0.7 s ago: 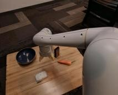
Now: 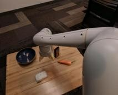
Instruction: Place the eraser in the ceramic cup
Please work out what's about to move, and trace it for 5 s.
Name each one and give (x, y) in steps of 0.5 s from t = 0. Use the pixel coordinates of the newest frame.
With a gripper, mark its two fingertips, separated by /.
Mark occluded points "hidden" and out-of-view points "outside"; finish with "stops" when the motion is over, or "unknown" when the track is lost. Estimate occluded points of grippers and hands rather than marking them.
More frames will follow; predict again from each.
robot's right gripper: (42, 59)/(53, 58) (42, 59)/(53, 58) (42, 59)/(53, 58) (42, 59)/(53, 58) (42, 59)/(53, 58) (42, 59)/(54, 58) (45, 58)/(55, 55) (49, 57)/(56, 49) (51, 57)/(56, 48) (53, 53)/(58, 45) (54, 51)/(59, 44)

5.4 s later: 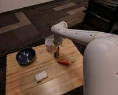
black rectangular eraser: (57, 52) (57, 52) (58, 51) (59, 46) (60, 36) (56, 33) (52, 32) (48, 31) (50, 33) (50, 36) (50, 38)
robot's right gripper: (54, 50)/(59, 43) (54, 48)/(58, 43) (56, 46)/(57, 45) (59, 40)/(59, 40) (58, 30)/(58, 29) (52, 27)/(53, 26) (47, 25)/(48, 25) (47, 25)/(48, 25) (49, 28)/(50, 28) (49, 31)/(49, 30) (49, 33)/(50, 32)

